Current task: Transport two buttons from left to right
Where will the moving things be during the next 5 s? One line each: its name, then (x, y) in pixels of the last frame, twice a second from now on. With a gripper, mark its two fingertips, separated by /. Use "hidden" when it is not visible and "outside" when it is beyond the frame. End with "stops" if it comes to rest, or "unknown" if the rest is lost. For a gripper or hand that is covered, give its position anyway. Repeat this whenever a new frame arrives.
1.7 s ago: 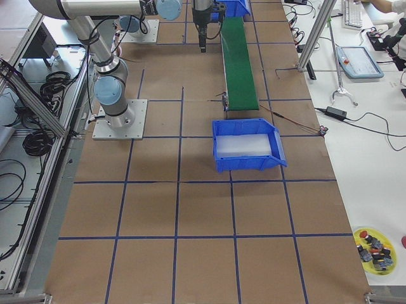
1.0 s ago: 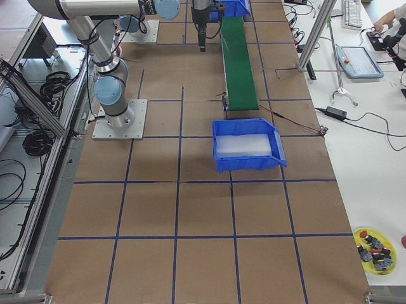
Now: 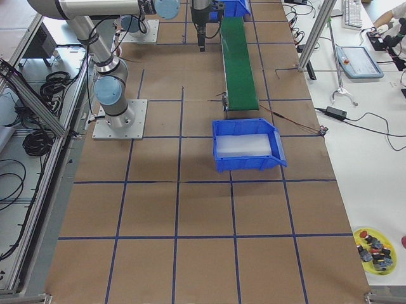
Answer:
robot's left gripper: outside outside outside outside outside outside/(215, 1) (213, 3)/(214, 10) (213, 6)/(213, 12) (214, 8)/(214, 11) outside/(218, 2) outside
robot's right gripper: (203, 39)/(202, 51) (203, 39)/(202, 51) (204, 39)/(203, 52) (204, 39)/(203, 51) (204, 39)/(203, 51) (204, 39)/(204, 52) (206, 38)/(205, 50) (206, 37)/(205, 50) (206, 37)/(205, 50) (207, 38)/(206, 50) (212, 38)/(211, 50)

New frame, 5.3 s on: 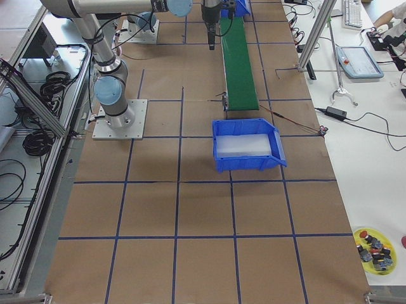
yellow-capped push button: hidden hidden hidden (233, 12) (233, 16) (233, 20) (233, 24) (233, 25) (233, 27) (233, 29) (234, 32)
robot's left gripper: outside outside (233, 2)/(234, 5) (231, 14)/(231, 17) (230, 19)/(230, 22) (232, 14)/(232, 20) outside/(237, 3) outside outside outside outside

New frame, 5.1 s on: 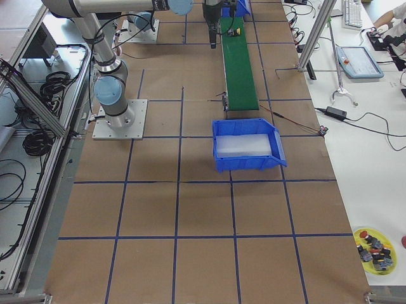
yellow-capped push button: (234, 32) (234, 35) (234, 37) (234, 39) (235, 41) (235, 43) (235, 45) (236, 47) (236, 50) (237, 53) (237, 55)
robot's left gripper: outside outside/(233, 1) (230, 3)/(231, 9) (230, 5)/(231, 10) (231, 6)/(231, 10) (232, 4)/(232, 6) outside/(232, 1) outside outside outside (235, 5)/(235, 8)

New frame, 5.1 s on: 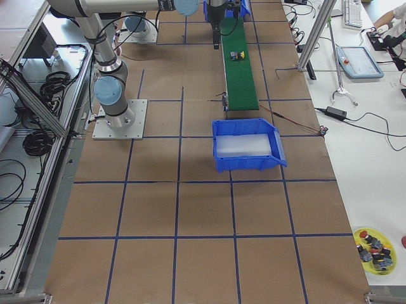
yellow-capped push button: (237, 56) (238, 58) (238, 60) (238, 63) (239, 65) (239, 68) (240, 70) (240, 73) (240, 76) (241, 79) (241, 81)
robot's left gripper: (235, 6)/(236, 9) (234, 13)/(235, 15) (234, 17)/(234, 20) (234, 19)/(234, 21) (236, 11)/(237, 18) outside/(236, 6) outside outside stops
robot's right gripper: (216, 37)/(216, 49) (216, 37)/(216, 49) (216, 37)/(216, 50) (215, 41)/(215, 53) (216, 44)/(216, 56) (224, 49)/(224, 61) (235, 56)/(235, 68) (240, 62)/(240, 75) (239, 65)/(239, 77) (240, 67)/(240, 80) (241, 73)/(241, 85)

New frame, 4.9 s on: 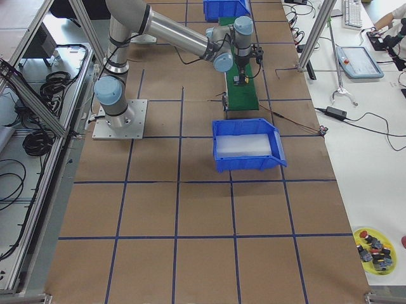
yellow-capped push button: (241, 80) (242, 82) (243, 85) (244, 87) (243, 113) (239, 127) (235, 137) (230, 147) stops
red-capped push button: hidden hidden hidden hidden (235, 42) (236, 44) (236, 46) (236, 48) (236, 51) (237, 53) (237, 55)
robot's right gripper: (241, 72)/(241, 84) (239, 79)/(239, 89) (239, 83)/(239, 89) (242, 86)/(242, 91) (240, 113)/(241, 120) (237, 136)/(238, 143) (231, 143)/(231, 150) (228, 147)/(229, 154) (230, 141)/(230, 156) (242, 129)/(244, 145) (251, 90)/(253, 105)

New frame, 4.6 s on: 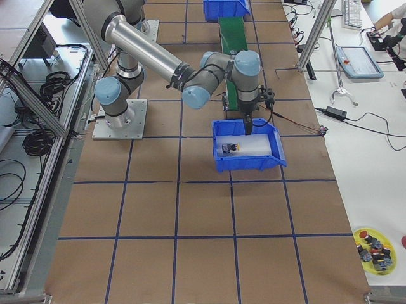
red-capped push button: (237, 54) (237, 56) (238, 58) (238, 61) (239, 63) (239, 66) (239, 69) (239, 72) (240, 74) (241, 77) (241, 79)
robot's right gripper: (246, 119)/(248, 134) (250, 78)/(252, 93) (246, 56)/(248, 70) (240, 58)/(242, 71) (242, 63)/(243, 77) (244, 69)/(245, 83) (244, 71)/(245, 85) (243, 71)/(244, 85) (242, 69)/(242, 82) (241, 69)/(242, 82) (238, 74)/(238, 87)

